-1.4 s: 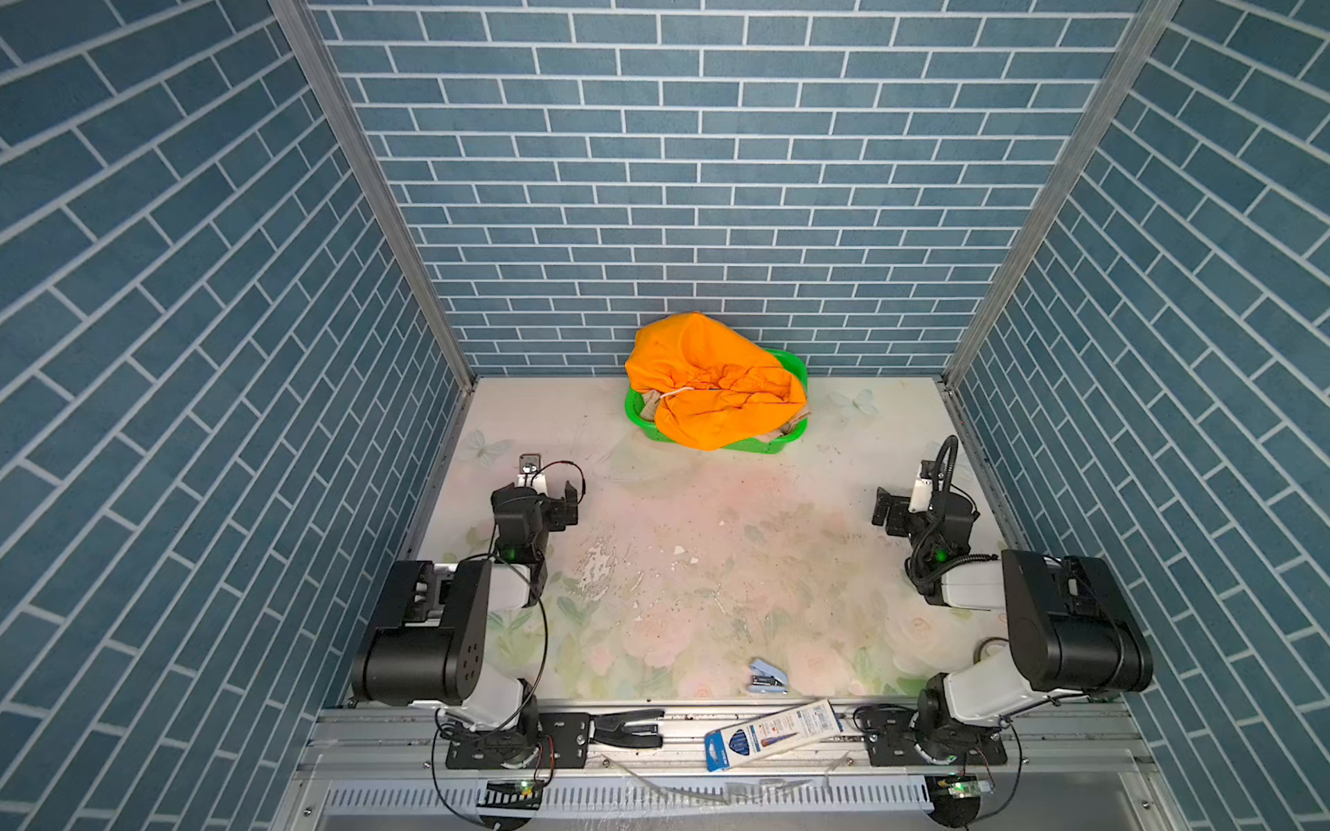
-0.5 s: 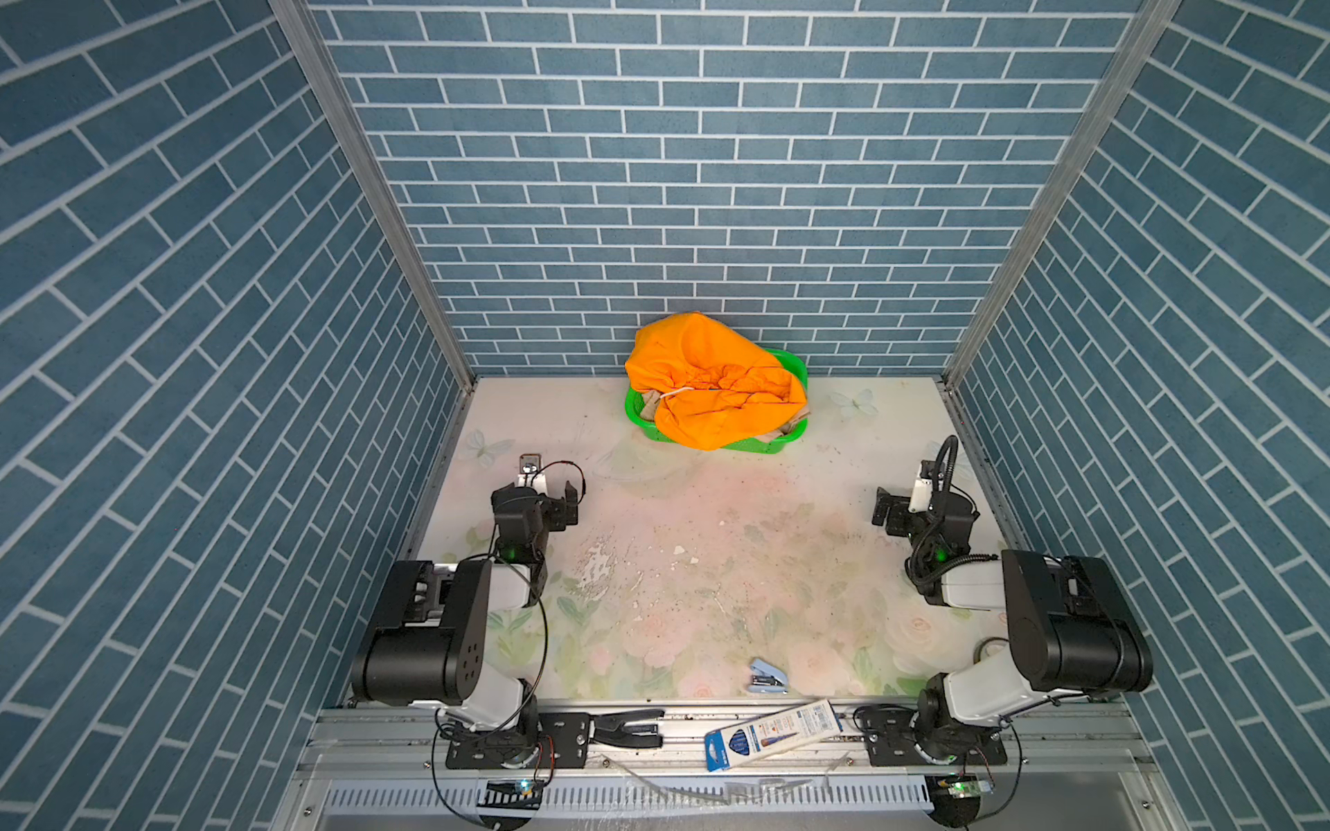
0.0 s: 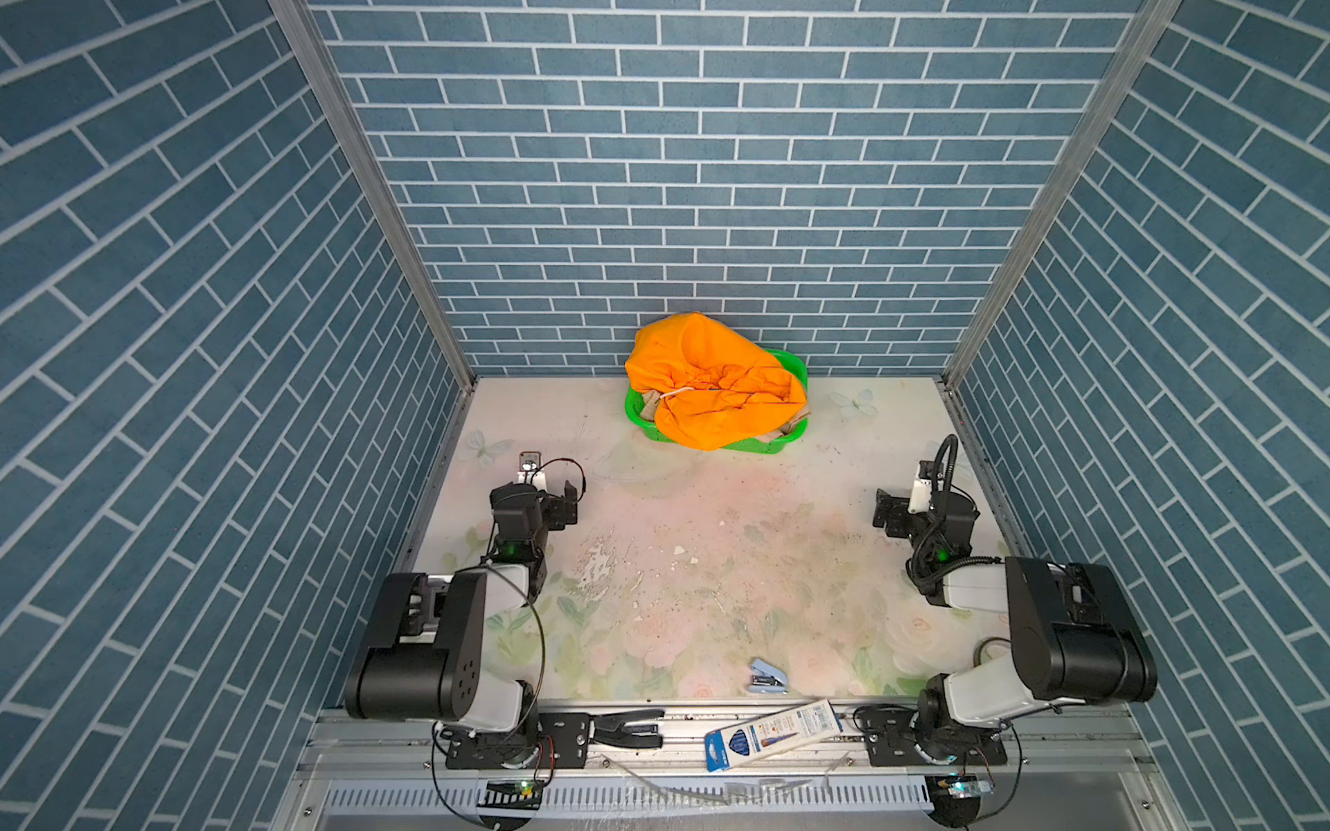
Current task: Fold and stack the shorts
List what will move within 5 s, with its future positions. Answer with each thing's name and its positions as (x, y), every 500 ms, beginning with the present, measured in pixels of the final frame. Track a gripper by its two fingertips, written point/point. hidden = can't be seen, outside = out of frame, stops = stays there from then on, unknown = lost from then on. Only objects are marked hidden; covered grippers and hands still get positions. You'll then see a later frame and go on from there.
orange shorts: (715, 382) (715, 382) (715, 382) (715, 382) (715, 382) (708, 408) (702, 433) (731, 461) (731, 475) (731, 482) (735, 501)
robot's left gripper: (515, 485)/(567, 484) (497, 446)/(555, 436) (523, 475)/(576, 462) (529, 479)/(581, 465) (532, 482)/(583, 469) (531, 478)/(583, 466) (537, 471)/(587, 460) (546, 476)/(595, 466) (542, 480)/(592, 469) stops
robot's right gripper: (880, 492)/(928, 496) (800, 414)/(843, 399) (681, 448)/(709, 418) (674, 437)/(689, 420) (679, 423)/(679, 422) (679, 368)/(680, 367) (716, 343)/(717, 342) (820, 441)/(822, 441) (752, 442)/(775, 423) (666, 448)/(685, 423) (661, 435)/(662, 434)

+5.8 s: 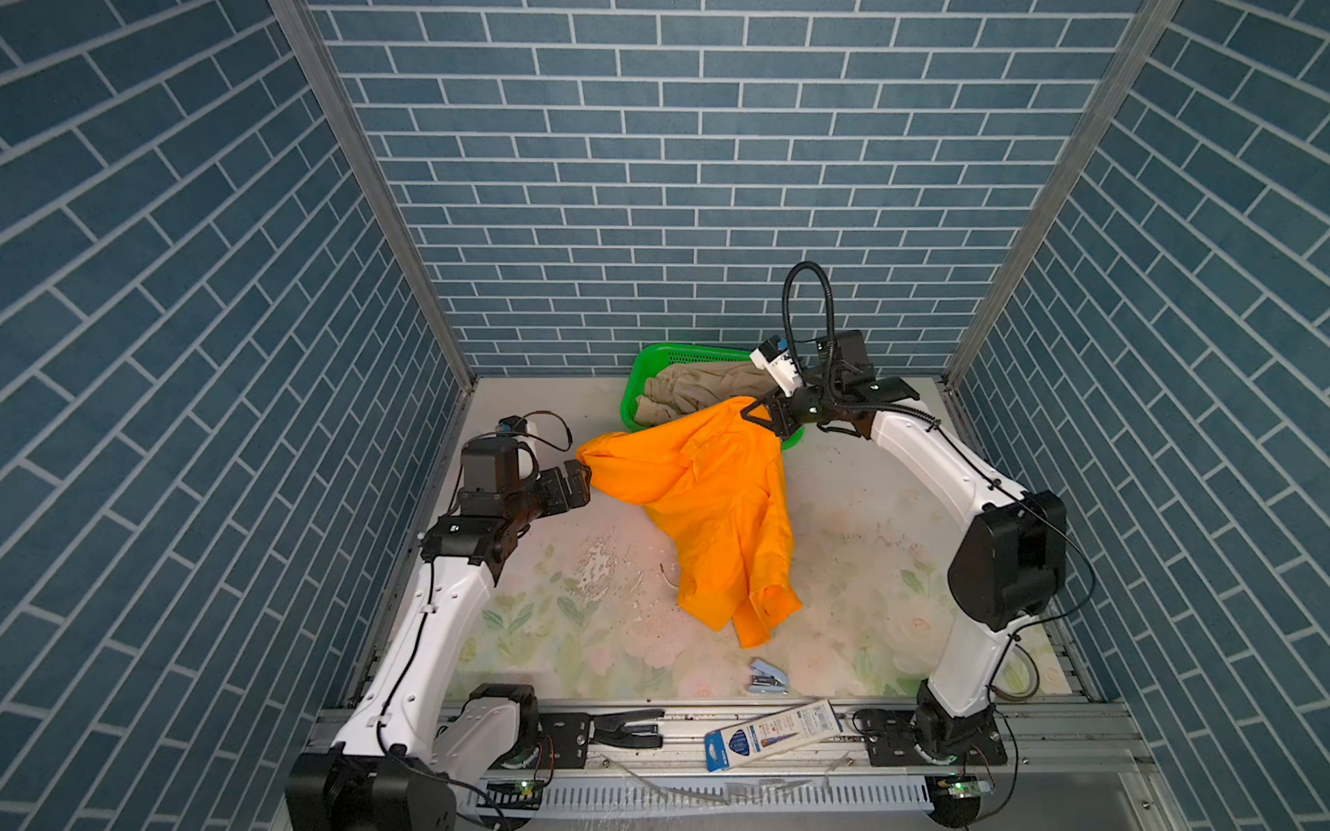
orange shorts: (717, 503) (736, 526) (737, 528) (764, 530) (797, 529) (804, 534) stops
green plastic basket: (713, 397) (713, 397) (713, 397) (713, 397) (713, 396) (715, 395) (654, 411) (594, 428) (530, 438) (508, 441) (507, 443)
beige shorts: (719, 397) (719, 397) (719, 397) (719, 397) (719, 396) (721, 395) (660, 408) (598, 421) (537, 430) (517, 433) (515, 434)
robot's left gripper: (539, 482)/(590, 470) (548, 484)/(598, 475) (551, 473)/(601, 465) (638, 430)/(681, 454) (684, 423)/(713, 455) (700, 421)/(719, 444) (701, 436)/(711, 446) (662, 452)/(669, 455) (588, 444)/(596, 445) (569, 443)/(590, 446) (547, 430)/(599, 428)
robot's right gripper: (741, 413)/(744, 411) (762, 430)/(781, 418) (724, 553)/(741, 524) (786, 560)/(810, 549) (809, 549)/(836, 547) (813, 558)/(840, 559) (822, 553)/(850, 558) (819, 555)/(847, 559) (799, 554)/(827, 556) (794, 539)/(826, 533) (729, 522)/(755, 497)

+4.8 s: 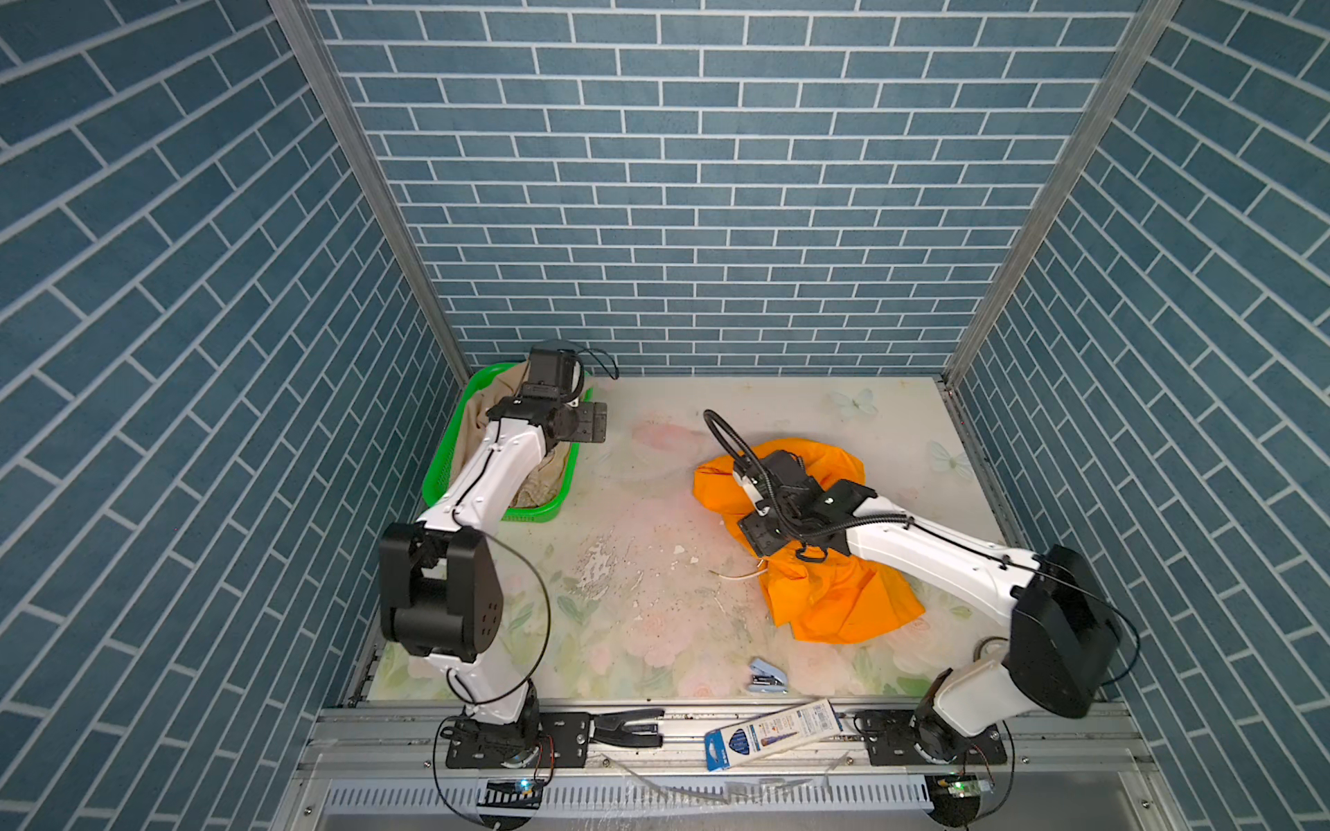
orange shorts: (808, 536) (809, 537) (813, 538) (818, 520) (824, 521) (771, 487) (721, 459) (738, 492) stops
robot's left gripper: (550, 421)/(598, 423) (547, 465)/(600, 459) (559, 483)/(610, 477) (674, 500)/(715, 510) (752, 500)/(771, 506) (694, 389)/(696, 389) (778, 471)/(781, 473) (718, 453)/(764, 478) (598, 485)/(648, 495) (598, 484)/(645, 490) (629, 480)/(631, 481)
robot's right gripper: (749, 531)/(778, 510) (722, 520)/(738, 497) (731, 425)/(732, 425) (836, 389)/(836, 388) (831, 378)/(831, 378) (822, 381)/(823, 380) (856, 476)/(857, 476) (823, 486)/(845, 484) (740, 449)/(759, 436) (713, 457)/(730, 443) (718, 444)/(720, 443)

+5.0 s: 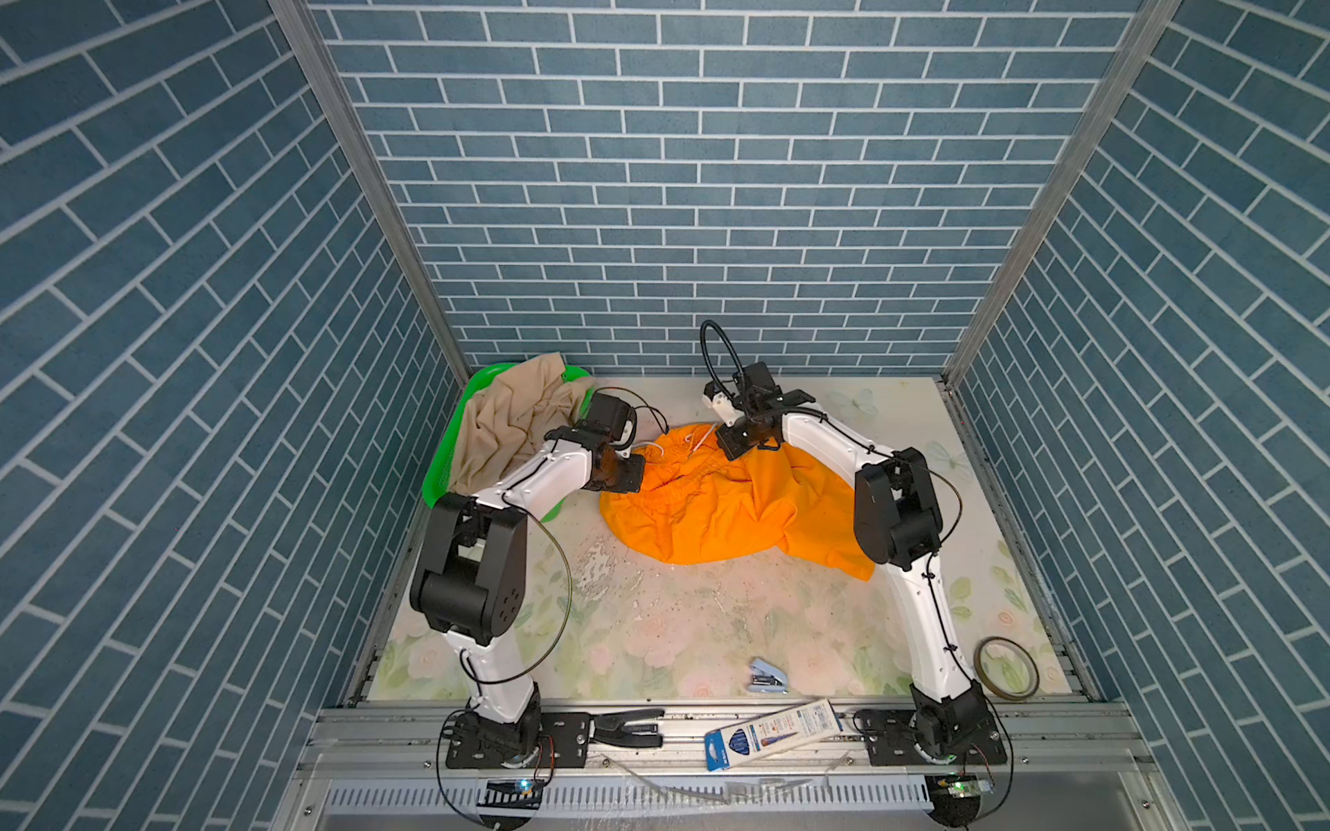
orange shorts: (742, 499) (752, 488) (741, 508) (749, 455) (746, 421) (738, 397) (755, 425) (759, 463) (712, 361) (734, 438) (734, 493)
robot's left gripper: (629, 480)/(631, 481) (627, 443)/(630, 444) (622, 480)/(624, 480) (661, 400)/(663, 401) (643, 286)/(646, 288) (642, 310)/(645, 311) (600, 341)/(603, 343) (635, 342)/(638, 342) (611, 267)/(614, 268) (638, 436)/(640, 437) (617, 536)/(654, 548)
robot's right gripper: (718, 444)/(720, 443) (748, 421)/(750, 420) (795, 494)/(796, 493) (802, 396)/(804, 395) (848, 259)/(850, 258) (848, 328)/(850, 327) (912, 342)/(914, 341) (852, 308)/(854, 307) (842, 277)/(844, 277) (844, 443)/(846, 442) (874, 505)/(891, 503)

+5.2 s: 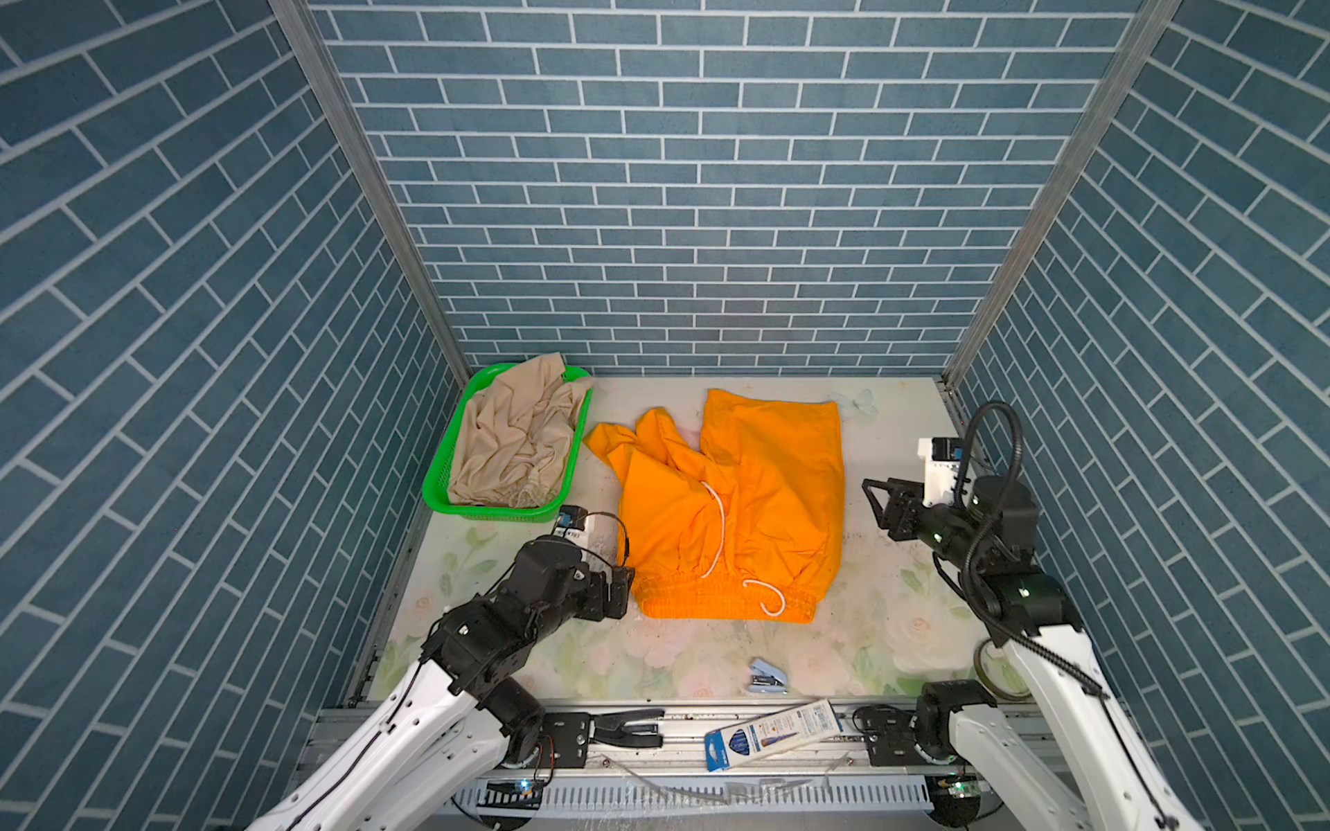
orange shorts: (731, 511) (731, 511) (731, 512) (731, 511) (756, 501) (799, 483) (802, 475) (789, 485) (769, 505) stops
robot's left gripper: (579, 564)/(634, 572) (581, 582)/(634, 581) (593, 598)/(639, 594) (607, 602)/(650, 599) (647, 576)/(658, 578) (672, 492)/(673, 492) (642, 469)/(687, 478) (576, 516)/(627, 516) (565, 523)/(616, 516) (606, 564)/(650, 555) (618, 527)/(661, 520)
robot's right gripper: (864, 484)/(886, 484) (761, 439)/(783, 435) (676, 436)/(693, 427) (689, 434)/(690, 434) (773, 431)/(773, 431) (828, 457)/(853, 458) (758, 573)/(781, 560) (735, 604)/(756, 589) (658, 577)/(676, 560) (806, 428)/(834, 428) (826, 420)/(848, 429)

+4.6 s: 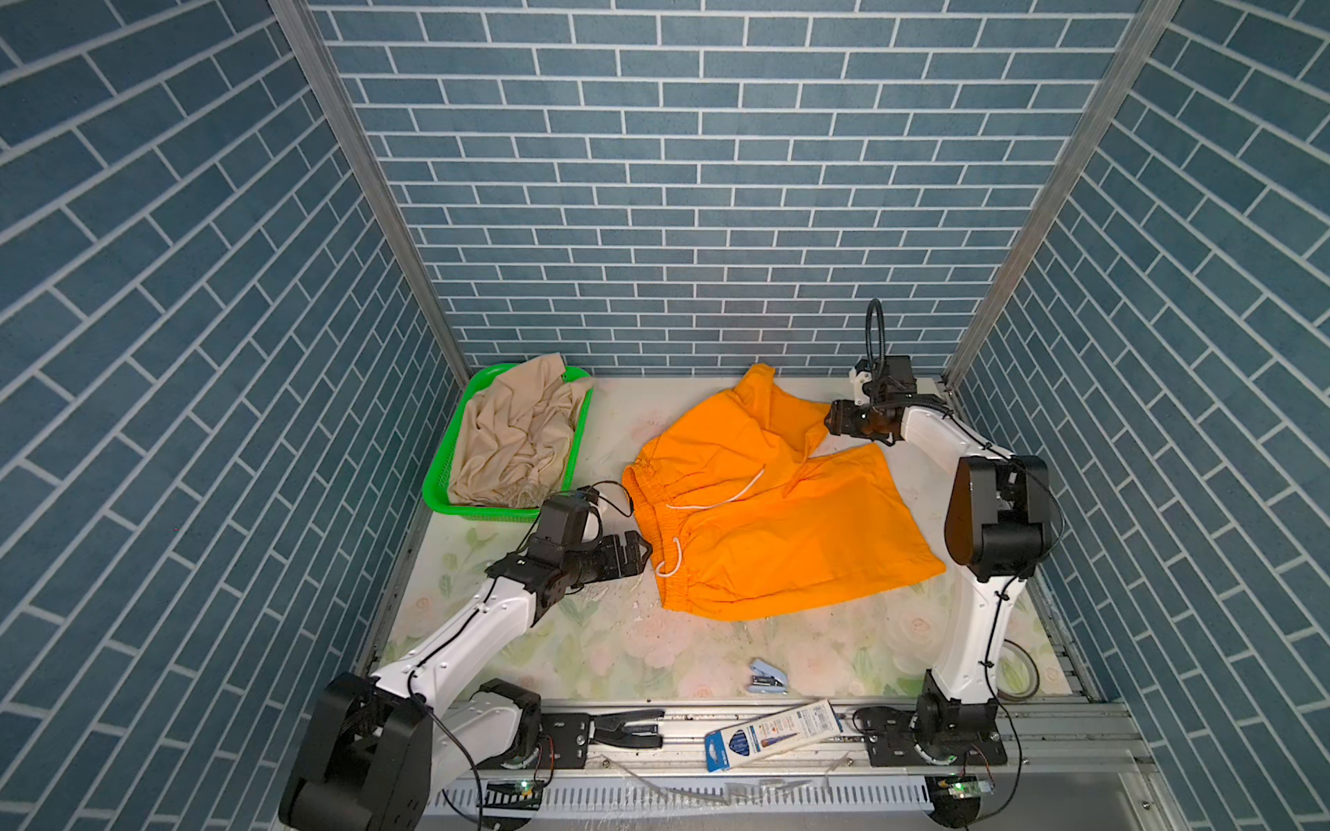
robot's left gripper: (607, 558)/(651, 549) (620, 525)/(663, 519) (632, 516)/(668, 511) (650, 501)/(662, 501) (641, 500)/(672, 498) (661, 561)/(690, 561) (665, 590)/(689, 589) (650, 590)/(651, 590) (607, 569)/(647, 561) (617, 541)/(651, 537) (623, 526)/(655, 522)
robot's right gripper: (824, 421)/(851, 424) (822, 416)/(844, 425) (826, 418)/(827, 418) (868, 444)/(869, 444) (888, 424)/(905, 436) (886, 468)/(907, 480) (883, 490)/(906, 504) (888, 453)/(912, 466) (828, 429)/(850, 432) (808, 425)/(828, 426) (811, 428)/(826, 429)

